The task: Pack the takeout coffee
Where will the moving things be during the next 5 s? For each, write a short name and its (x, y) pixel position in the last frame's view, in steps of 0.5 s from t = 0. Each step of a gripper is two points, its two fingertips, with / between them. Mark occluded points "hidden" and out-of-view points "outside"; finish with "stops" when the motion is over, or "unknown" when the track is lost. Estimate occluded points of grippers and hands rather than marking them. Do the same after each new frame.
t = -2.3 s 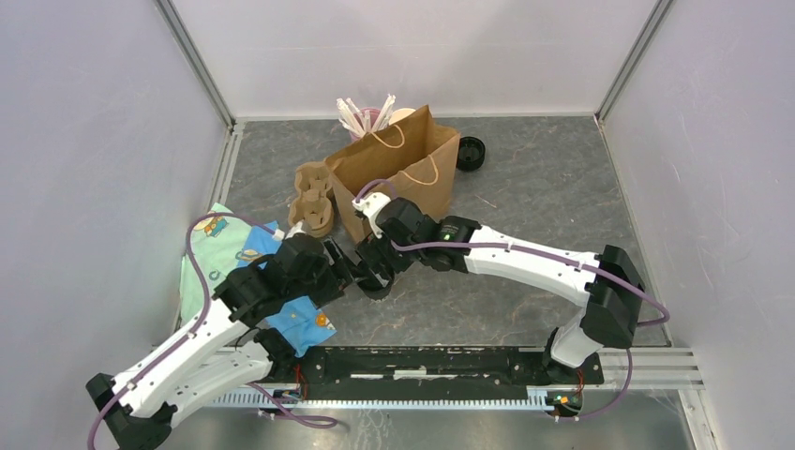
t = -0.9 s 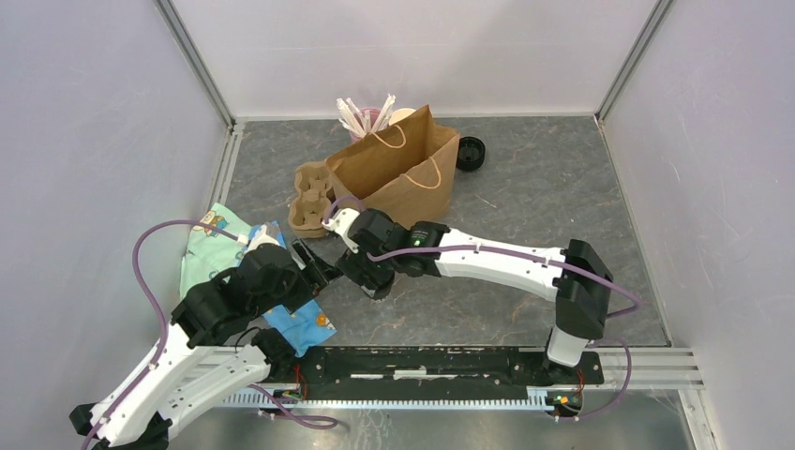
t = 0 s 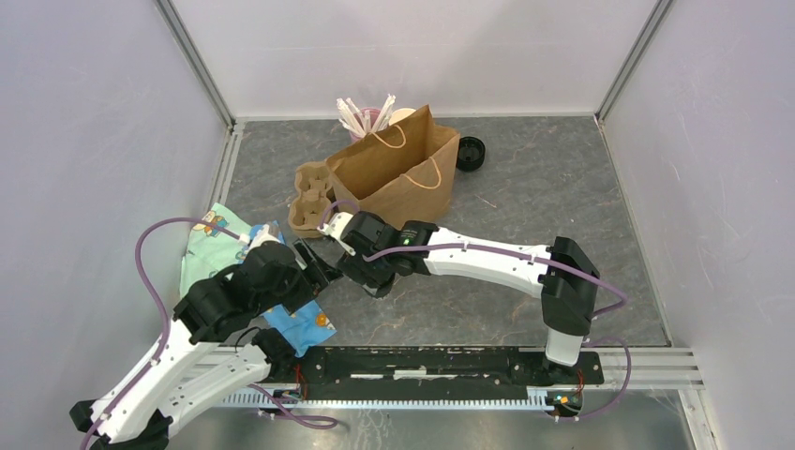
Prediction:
brown paper bag: (394, 183) (394, 183) (394, 183) (394, 183) (394, 183) (399, 180) (406, 178) (414, 197) (416, 214) (415, 221) (411, 226)
black lidded coffee cup: (376, 281) (399, 268) (422, 255) (442, 174) (439, 138) (418, 147) (402, 164) (395, 191) (395, 214) hidden hidden
robot's left gripper: (318, 291)/(340, 273) (326, 270)/(349, 252) (339, 195)/(356, 177) (327, 190)/(344, 174) (337, 183)/(347, 177) (355, 172)/(355, 172) (363, 185)/(363, 185) (362, 201)/(362, 201) (361, 207)/(361, 207) (360, 222)/(360, 222) (358, 231)/(358, 231)
robot's right gripper: (366, 282)/(381, 257) (386, 280)/(401, 254) (427, 268)/(442, 235) (450, 192)/(477, 156) (440, 158)/(472, 124) (414, 170)/(438, 133) (407, 193)/(421, 153) (397, 218)/(399, 182) (395, 242)/(395, 207) (393, 248)/(401, 216) (386, 245)/(392, 214)

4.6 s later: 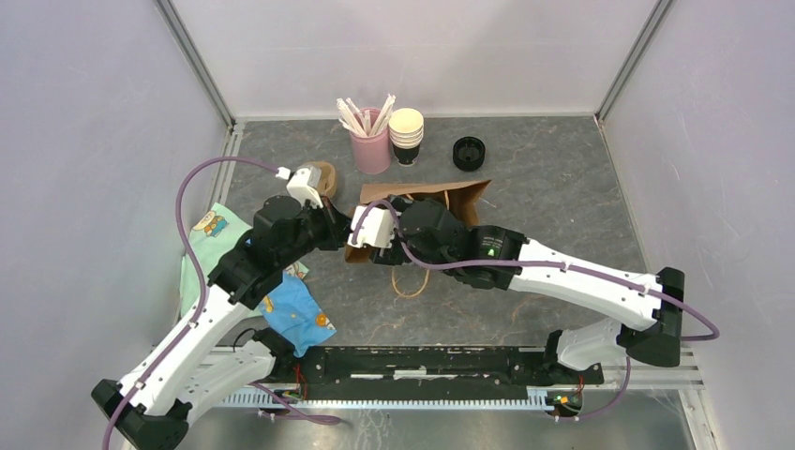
brown paper bag: (415, 223) (410, 227) (406, 228) (404, 231) (400, 236) (400, 236) (399, 231) (396, 231) (398, 228) (408, 230) (412, 232)
robot's left gripper: (360, 222)/(360, 222) (356, 232)/(356, 232) (352, 233)/(352, 233) (353, 236)/(353, 236) (343, 246)/(343, 246) (344, 247)/(344, 247) (343, 244)/(343, 244) (342, 244)/(342, 244) (343, 243)/(343, 243) (358, 245)/(358, 245) (361, 247)/(361, 247)
robot's right gripper: (389, 239)/(399, 208) (385, 244)/(390, 214) (378, 234)/(382, 205) (378, 242)/(383, 214) (381, 252)/(389, 224) (369, 240)/(376, 213) (370, 234)/(377, 207) (366, 241)/(371, 214) (367, 234)/(375, 208) (381, 238)/(392, 212) (374, 244)/(383, 217)

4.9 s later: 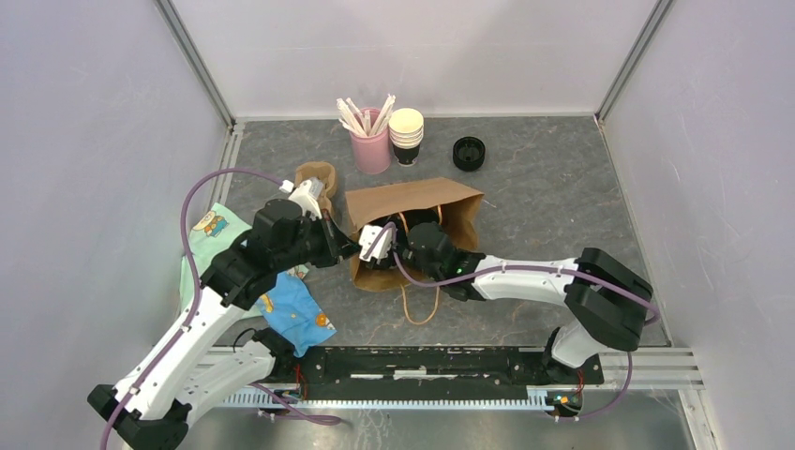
brown paper bag: (412, 232) (411, 230) (410, 229) (413, 230) (415, 229) (416, 228) (418, 231) (419, 233) (421, 234) (432, 241) (441, 248)
robot's left gripper: (361, 247)/(361, 247) (357, 245)/(357, 245) (360, 243)/(360, 243) (346, 244)/(365, 237) (317, 172)/(339, 162) (344, 191)/(363, 181) (357, 205)/(372, 199) (361, 212)/(376, 206) (364, 214)/(378, 208) (375, 222)/(390, 217) (386, 249)/(401, 245)
robot's right gripper: (374, 244)/(383, 217) (377, 236)/(387, 210) (376, 235)/(387, 210) (384, 242)/(395, 216) (387, 241)/(398, 215) (384, 238)/(395, 212) (383, 235)/(394, 209) (384, 236)/(395, 210) (385, 236)/(396, 211) (396, 243)/(406, 216) (411, 269)/(419, 241)

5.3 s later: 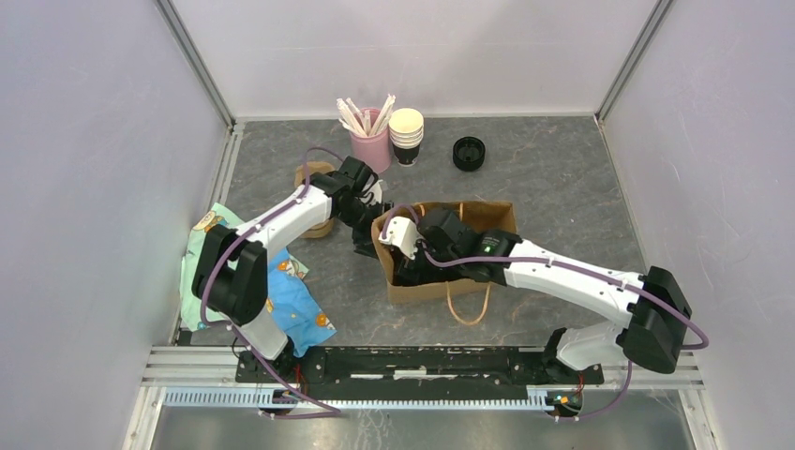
brown paper bag: (443, 250) (438, 249) (434, 247) (437, 249) (440, 251) (440, 252) (464, 264) (481, 258) (454, 258) (449, 250) (446, 244)
black lidded coffee cup: hidden hidden hidden hidden (412, 267) (413, 267) (436, 273) (452, 268) (438, 271) (431, 264) (426, 259)
black lidded coffee cup: hidden hidden hidden hidden hidden (462, 255) (484, 266) (499, 260) (475, 250) (468, 244) (463, 240)
robot's left gripper: (385, 259)/(402, 254) (376, 252)/(396, 247) (374, 250)/(394, 246) (373, 254)/(393, 248) (372, 256)/(393, 251) (365, 253)/(387, 246) (345, 222)/(370, 214) (349, 193)/(373, 183) (368, 197)/(386, 185) (403, 194)/(416, 187) (413, 196)/(424, 190)
robot's right gripper: (413, 279)/(422, 252) (408, 278)/(419, 253) (407, 277)/(418, 252) (413, 282)/(426, 255) (410, 274)/(428, 242) (405, 255)/(427, 223) (411, 225)/(439, 189) (404, 212)/(434, 178) (403, 196)/(438, 173) (397, 197)/(427, 177) (395, 198)/(421, 178)

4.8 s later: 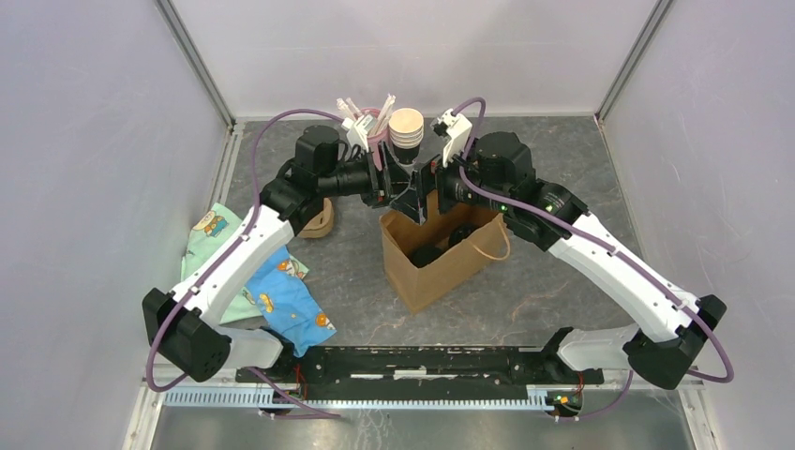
brown paper bag: (446, 244) (446, 244) (446, 244) (446, 244) (446, 241) (448, 238) (451, 235) (443, 230) stops
robot's left gripper: (413, 197)/(426, 191) (413, 199)/(420, 197) (414, 195)/(418, 193) (414, 195)/(418, 193) (413, 194)/(417, 192) (409, 191)/(414, 189) (412, 187)/(419, 185) (411, 189)/(418, 187) (404, 183)/(411, 181) (402, 180)/(410, 178) (391, 164)/(412, 159)
robot's right gripper: (392, 201)/(419, 180) (397, 204)/(423, 182) (400, 212)/(423, 189) (406, 232)/(420, 216) (411, 255)/(419, 244) (419, 256)/(429, 241) (421, 231)/(435, 208) (414, 247)/(423, 237) (421, 232)/(437, 234) (426, 194)/(446, 193) (457, 173)/(489, 162)

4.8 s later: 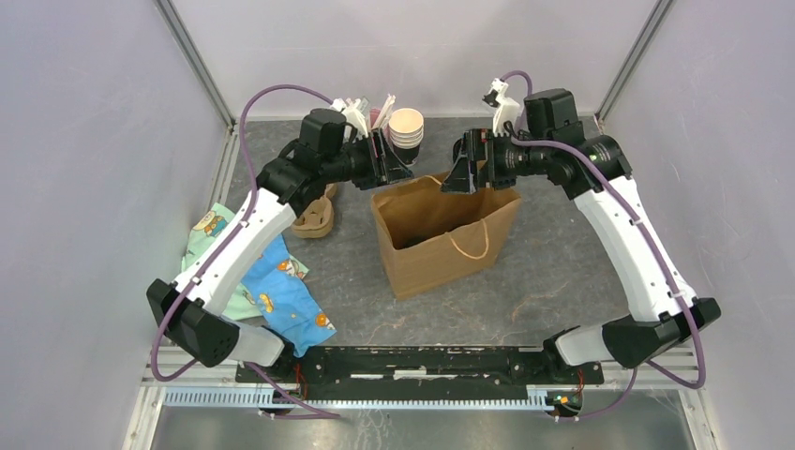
white wrapped straw: (355, 123) (355, 123) (355, 123) (355, 123) (358, 123) (353, 117) (353, 83) (362, 129) (378, 187) (408, 202) (420, 193)
robot's left gripper: (400, 177)/(412, 174) (338, 118)/(366, 106) (356, 114)/(368, 110) (354, 102)/(360, 100) (360, 112)/(360, 112) (348, 94)/(348, 94) (315, 58)/(315, 58) (330, 121)/(330, 121) (346, 180)/(346, 180) (387, 177)/(387, 177) (413, 178)/(413, 178)
robot's right gripper: (442, 188)/(468, 183) (509, 135)/(554, 121) (497, 143)/(540, 127) (503, 154)/(546, 135) (505, 153)/(548, 135) (492, 159)/(534, 137) (482, 163)/(522, 140) (505, 145)/(553, 127) (499, 144)/(546, 127) (499, 148)/(546, 131) (500, 151)/(547, 134)

